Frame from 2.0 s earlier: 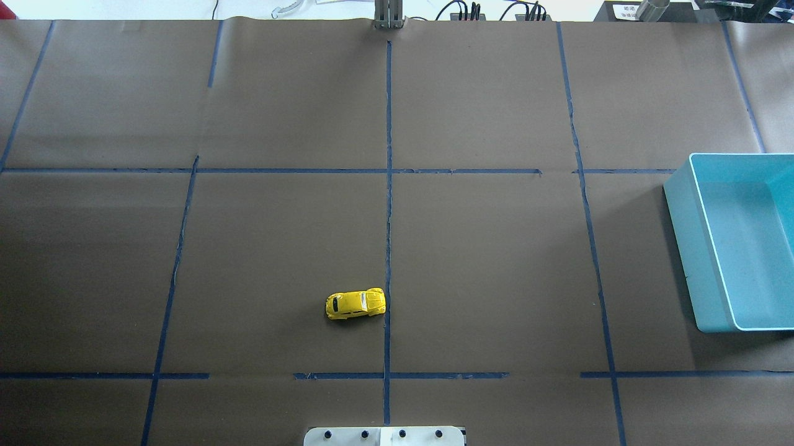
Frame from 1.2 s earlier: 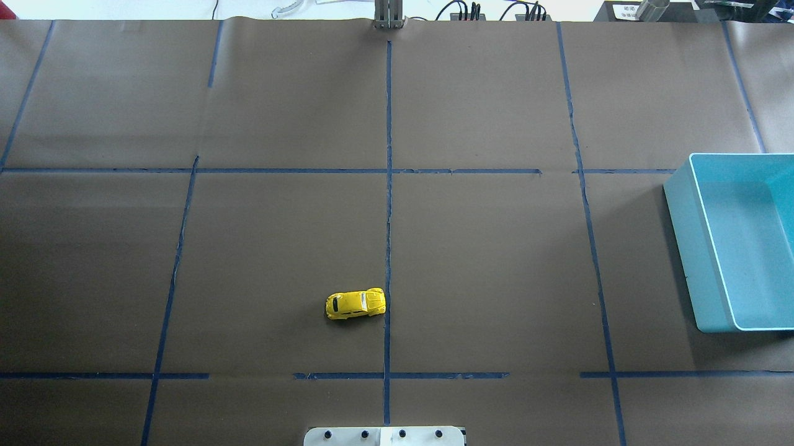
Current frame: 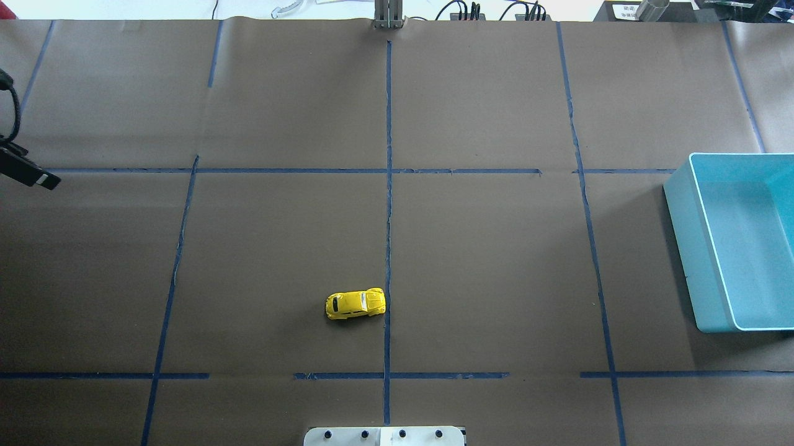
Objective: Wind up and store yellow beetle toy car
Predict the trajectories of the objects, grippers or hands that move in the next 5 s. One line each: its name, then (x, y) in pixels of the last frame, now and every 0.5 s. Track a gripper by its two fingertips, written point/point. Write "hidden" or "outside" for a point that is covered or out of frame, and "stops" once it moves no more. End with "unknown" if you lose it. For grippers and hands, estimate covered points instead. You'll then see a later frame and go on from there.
yellow beetle toy car: (356, 304) (356, 304) (356, 304) (356, 304) (356, 304) (356, 304) hidden hidden hidden hidden (377, 251)
robot's left gripper: (21, 148)/(51, 176) (202, 180)/(217, 218) (324, 212)/(336, 254) (375, 210)/(391, 255) (394, 237)/(399, 288) (371, 256)/(372, 304) (367, 263)/(369, 309) (368, 271)/(372, 318) (368, 283)/(370, 314) (370, 271)/(372, 297) (388, 236)/(390, 261)

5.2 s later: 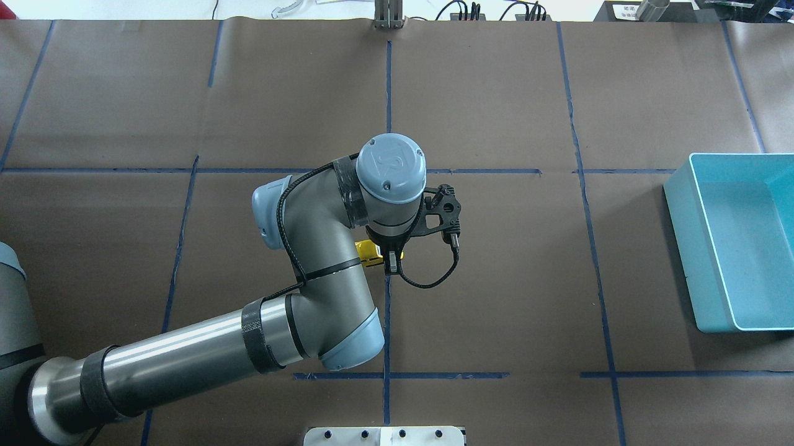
yellow beetle toy car: (377, 251) (397, 237) (399, 235) (397, 236) (391, 239) (379, 243) (366, 244) (353, 245) (346, 246) (351, 247) (357, 247)
robot's left gripper: (396, 230)/(398, 254) (410, 223)/(411, 246) (414, 222)/(413, 246) (412, 223)/(411, 247) (404, 227)/(403, 251) (394, 230)/(392, 254) (380, 234)/(378, 258) (367, 232)/(365, 256) (352, 235)/(350, 258) (342, 238)/(339, 261) (338, 232)/(335, 263)

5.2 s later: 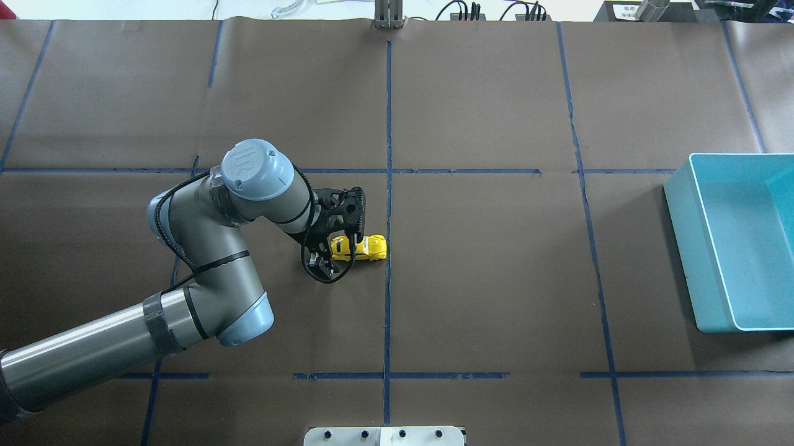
yellow beetle toy car: (359, 248) (516, 244) (629, 241) (645, 240) stops
robot's left gripper: (338, 226)/(334, 267) (338, 226)/(332, 269) (336, 228)/(329, 269) (328, 224)/(322, 265) (302, 189)/(301, 230) (265, 143)/(271, 185) (203, 116)/(214, 156) (80, 93)/(101, 129) outside outside outside
robot's right gripper: outside outside outside outside outside outside outside outside (708, 252)/(722, 210) (674, 270)/(680, 222) (658, 270)/(655, 222)

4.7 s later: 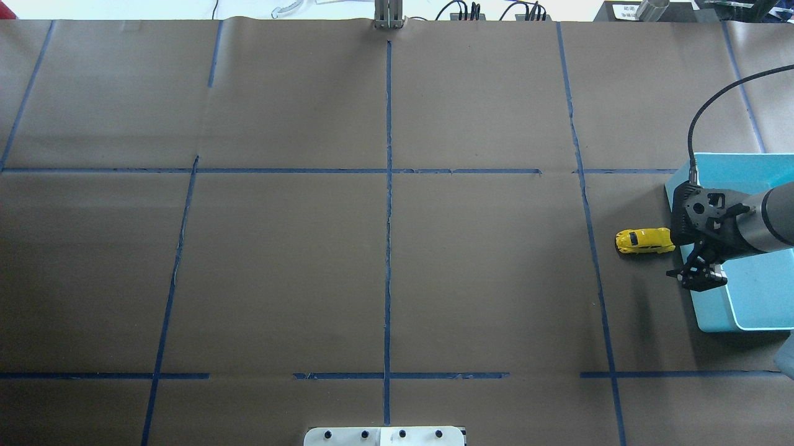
yellow beetle toy car: (645, 240) (645, 240) (645, 240) (645, 240) (645, 240) (644, 238) (643, 235) (620, 231) (552, 240) (483, 258) (411, 294)
robot's right gripper: (670, 273)/(672, 225) (651, 265)/(645, 219) (657, 262)/(647, 218) (659, 262)/(650, 219) (658, 261)/(649, 218) (650, 256)/(641, 214) (644, 245)/(640, 225) (640, 237)/(636, 215) (583, 247)/(577, 224) (484, 269)/(478, 246) (409, 303)/(403, 280)

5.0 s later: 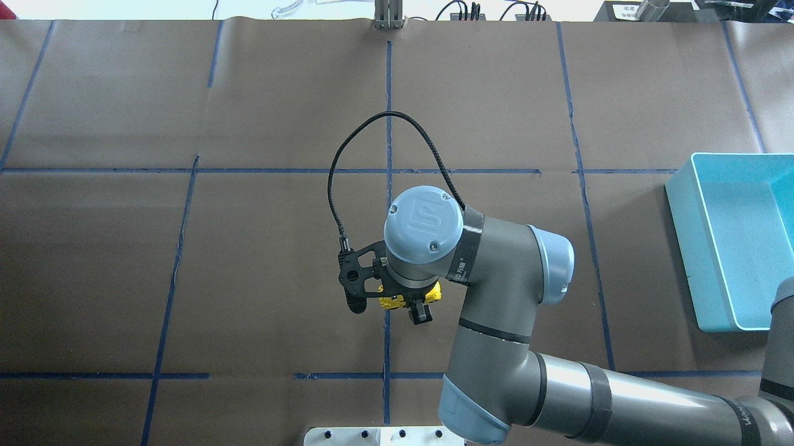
yellow beetle toy car: (411, 294) (391, 303) (377, 301) (357, 295) stops
robot's right gripper: (409, 303)/(403, 280) (390, 312)/(384, 288) (376, 306)/(372, 283) (360, 304)/(357, 281) (358, 312)/(353, 275) (352, 315)/(346, 267) (408, 286)/(405, 237) (567, 207)/(576, 161) (757, 189)/(785, 153) outside outside

